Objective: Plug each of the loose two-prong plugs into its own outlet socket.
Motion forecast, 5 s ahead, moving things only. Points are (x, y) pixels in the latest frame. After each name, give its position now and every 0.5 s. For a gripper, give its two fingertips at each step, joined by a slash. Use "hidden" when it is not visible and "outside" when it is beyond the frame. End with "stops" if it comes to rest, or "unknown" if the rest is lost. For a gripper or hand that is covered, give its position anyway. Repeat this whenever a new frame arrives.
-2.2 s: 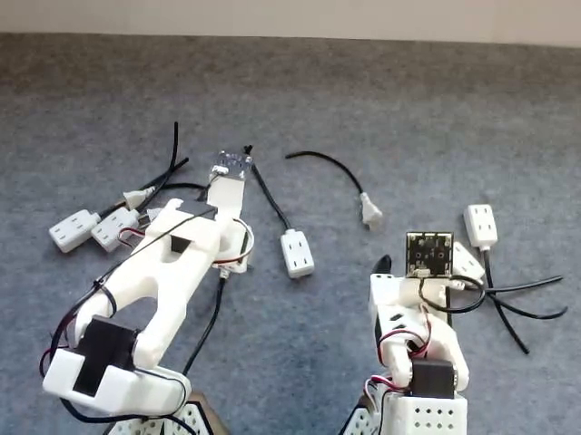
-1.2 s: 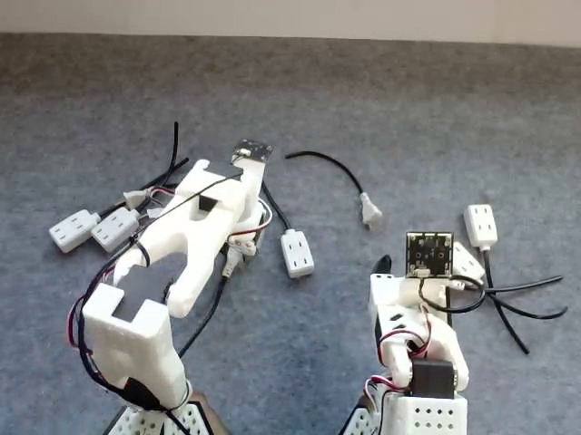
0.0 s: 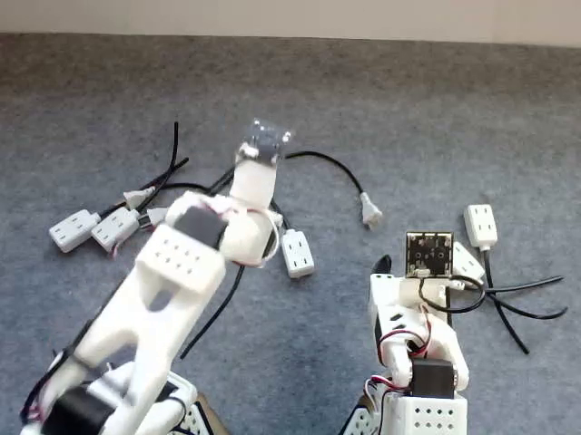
white two-prong plug with black cord: hidden (264, 215) (273, 214) (284, 217) (284, 217) (284, 219) (284, 221) (283, 224) (281, 222) (273, 221) (250, 218)
left gripper: (247, 217)/(270, 226) (253, 207)/(280, 216) (262, 206)/(292, 215) (273, 208)/(304, 218) (272, 209)/(302, 219) (272, 210)/(301, 221) (273, 212)/(302, 223) (275, 214)/(303, 226) (273, 212)/(303, 223) (265, 210)/(295, 220) (242, 210)/(272, 216)
right gripper: (385, 256)/(389, 257) (379, 251)/(383, 252) (358, 227)/(363, 227) (299, 214)/(305, 213) (274, 206)/(282, 204) (278, 188)/(286, 186) (282, 182)/(290, 180) (286, 175)/(293, 173) (316, 183)/(324, 181) (346, 204)/(354, 202) (364, 237)/(374, 236)

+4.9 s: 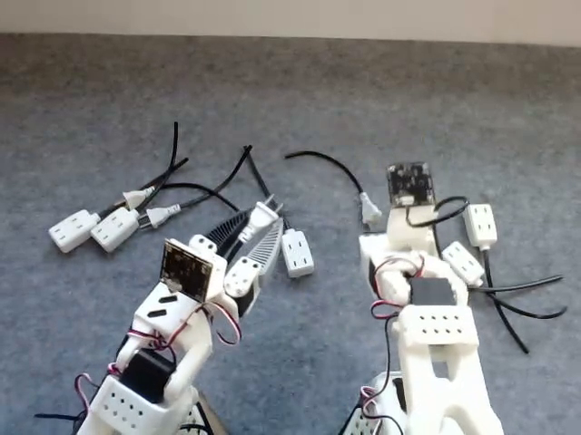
white two-prong plug with black cord: (260, 219) (214, 215) (168, 211) (141, 208) (141, 208) (141, 208) (142, 207) (143, 207) (167, 204) (173, 181) hidden
white outlet socket with black cord: (297, 253) (297, 253) (297, 253) (295, 253) (288, 252) (278, 246) (270, 237) (262, 227) stops
left gripper: (251, 210)/(281, 217) (204, 208)/(234, 210) (157, 205)/(187, 203) (129, 204)/(159, 198) (129, 204)/(159, 198) (129, 204)/(159, 198) (131, 203)/(160, 197) (132, 202)/(162, 196) (156, 197)/(186, 195) (161, 177)/(190, 177) (191, 168)/(214, 172)
right gripper: (370, 236)/(379, 235) (338, 242)/(355, 240) (305, 248)/(332, 245) (281, 254)/(316, 248) (273, 256)/(311, 244) (265, 245)/(303, 234) (253, 225)/(292, 217) (241, 206)/(281, 199) (271, 143)/(309, 136) (358, 120)/(395, 122) (400, 168)/(432, 172)

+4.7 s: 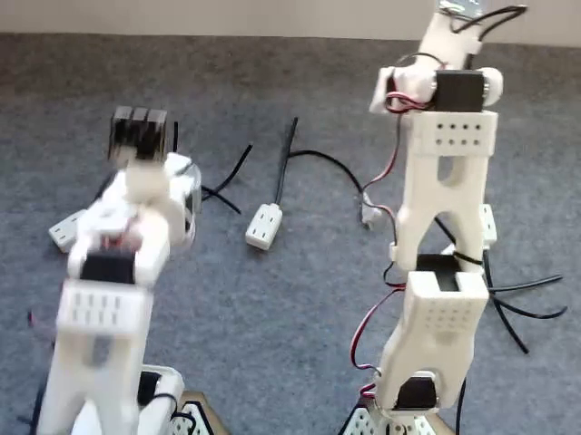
white outlet socket with black cord: (263, 227) (263, 227) (263, 227) (263, 227) (263, 227) (263, 227) (263, 226) (261, 225) (258, 223) (253, 223) (247, 224)
left gripper: (167, 165)/(195, 167) (207, 169)/(227, 176) (224, 191)/(244, 198) (242, 212)/(261, 220) (246, 218)/(266, 227) (247, 221)/(267, 229) (247, 224)/(267, 231) (246, 227)/(265, 237) (244, 230)/(263, 242) (239, 229)/(255, 243) (233, 228)/(247, 243)
right gripper: (385, 118)/(421, 122) (410, 202)/(439, 205) (404, 249)/(433, 250) (397, 297)/(426, 295) (396, 306)/(425, 304) stops

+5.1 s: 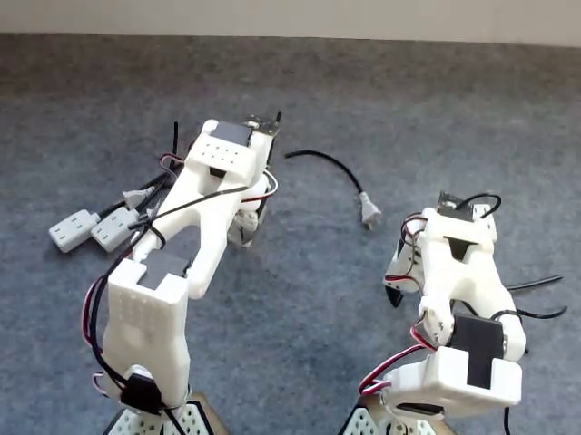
left gripper: (231, 227)/(245, 243) (231, 227)/(244, 243) (231, 227)/(245, 243) (232, 226)/(246, 241) (233, 226)/(248, 241) (235, 226)/(252, 242) (237, 226)/(256, 244) (235, 225)/(262, 245) (232, 224)/(258, 242) (229, 223)/(249, 239) (229, 222)/(247, 238)

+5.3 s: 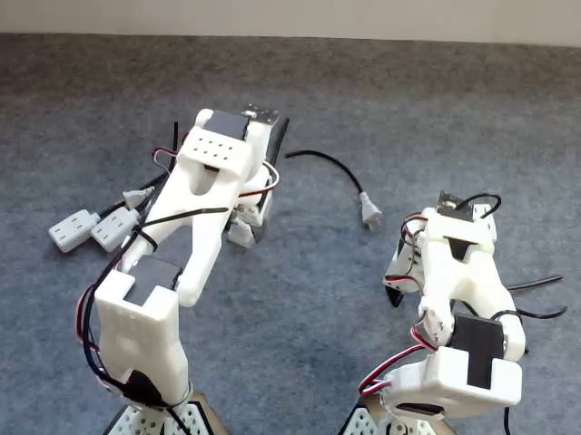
left gripper: (230, 221)/(258, 239) (229, 223)/(254, 239) (229, 225)/(251, 238) (230, 222)/(251, 234) (231, 219)/(252, 230) (232, 217)/(250, 226) (234, 217)/(251, 227) (233, 218)/(258, 229) (235, 220)/(261, 231) (228, 200)/(254, 209) (216, 165)/(240, 173)

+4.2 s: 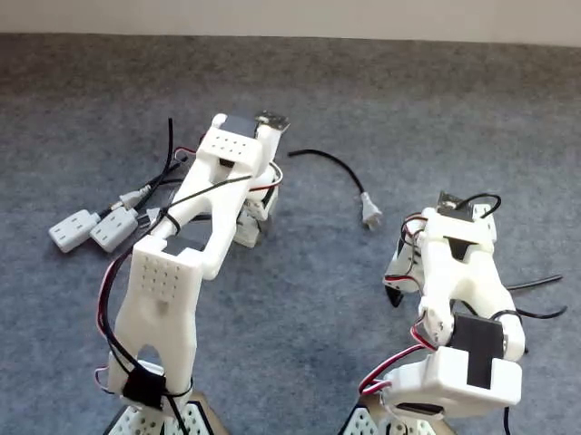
white outlet socket with black cord: (249, 224) hidden hidden hidden hidden (214, 122) stops
white outlet socket with black cord: (74, 230) (74, 230) (74, 230) (74, 230) (74, 230) (74, 230) (74, 230) (71, 227) (67, 221) (90, 188) (230, 248)
left gripper: (236, 221)/(262, 231) (223, 186)/(248, 195) (211, 151)/(234, 159) (177, 123)/(204, 124) (110, 105)/(149, 91) (55, 106)/(102, 83) (52, 184)/(92, 179) (51, 214)/(83, 222) (52, 211)/(75, 229) (78, 179)/(98, 199) (218, 241)/(239, 258)

